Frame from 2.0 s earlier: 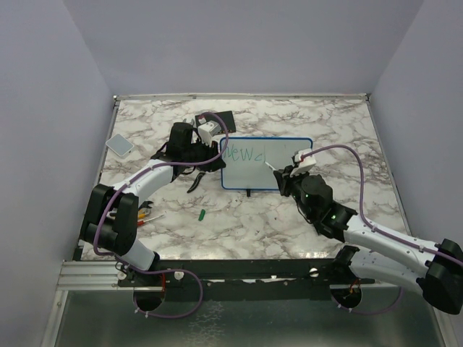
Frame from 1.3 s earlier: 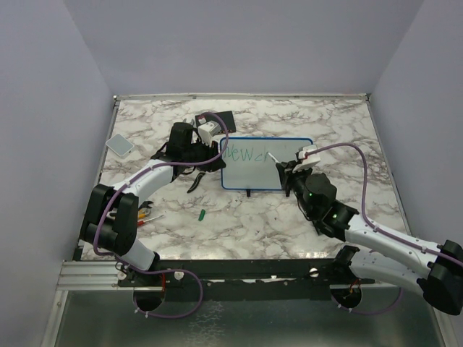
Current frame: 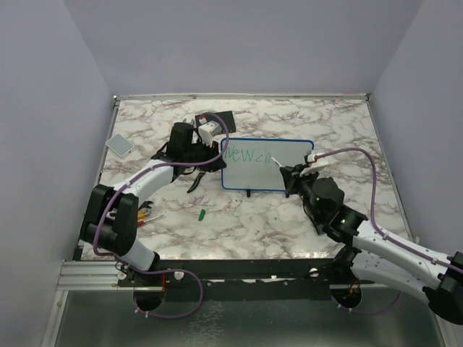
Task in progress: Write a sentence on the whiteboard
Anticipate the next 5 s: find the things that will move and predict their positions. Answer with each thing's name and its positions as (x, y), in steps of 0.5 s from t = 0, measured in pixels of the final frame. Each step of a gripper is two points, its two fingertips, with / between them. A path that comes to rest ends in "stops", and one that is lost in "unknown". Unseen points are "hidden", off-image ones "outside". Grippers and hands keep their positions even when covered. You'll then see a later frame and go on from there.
white marker pen: (281, 166) (284, 166) (283, 165) (281, 168) (282, 167) (284, 163) (285, 168) (290, 165) (289, 166) (289, 168) (288, 172)

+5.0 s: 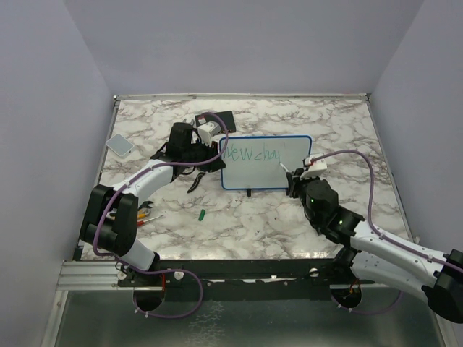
white marker pen: (288, 172) (291, 162) (294, 162) (294, 168) (294, 172) (297, 169) (300, 166) (302, 163) (297, 165) (299, 168) (304, 166)
robot's right gripper: (290, 172)/(291, 171) (292, 161)/(294, 161) (296, 162)/(298, 162) (295, 167)/(297, 167) (295, 172)/(296, 172) (299, 169)/(301, 169) (302, 166)/(304, 166) (304, 163)/(306, 163) (299, 165)/(301, 165) (301, 168)/(302, 168) (305, 167)/(307, 167)

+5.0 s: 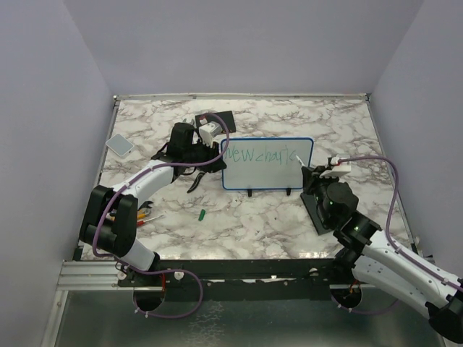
white marker pen: (304, 166) (304, 168) (307, 165) (302, 169) (306, 169) (311, 166) (312, 163) (313, 160) (308, 162) (312, 168) (311, 169)
robot's right gripper: (305, 167)/(307, 167) (306, 168)/(308, 168) (308, 165)/(310, 165) (303, 169)/(305, 169) (308, 170)/(310, 170) (312, 167)/(314, 167) (314, 163)/(316, 163) (315, 161)/(316, 161) (310, 163)/(311, 163) (313, 167)/(314, 167) (309, 171)/(311, 171)

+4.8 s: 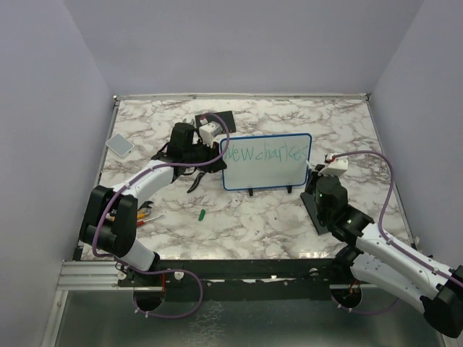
white marker pen: (312, 169) (311, 170) (308, 172) (294, 176) (279, 175) (260, 180) (249, 183) stops
robot's right gripper: (312, 169)/(314, 169) (306, 171)/(308, 171) (310, 172)/(311, 172) (297, 176)/(299, 176) (281, 176)/(282, 175) (260, 180)/(261, 179) (250, 182)/(252, 182) (252, 181)/(253, 180) (248, 179)/(250, 178) (248, 182)/(250, 181) (249, 185)/(251, 184)

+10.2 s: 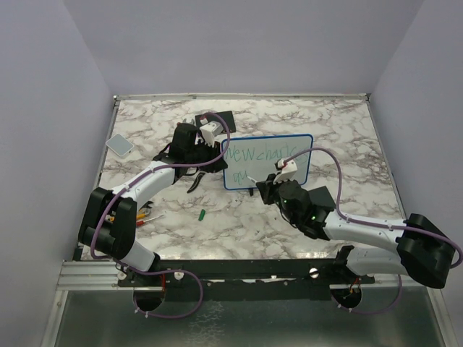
white marker pen: (257, 183) (256, 185) (260, 179) (263, 176) (265, 180) (264, 181) (261, 184) (264, 181) (265, 178) (265, 182) (266, 185)
robot's right gripper: (259, 182)/(261, 181) (259, 184)/(260, 184) (263, 178)/(264, 178) (265, 176)/(266, 176) (267, 180)/(269, 180) (267, 179)/(268, 179) (263, 186)/(265, 185) (267, 179)/(269, 179) (268, 177)/(269, 177) (265, 181)/(267, 181) (267, 185)/(269, 184)

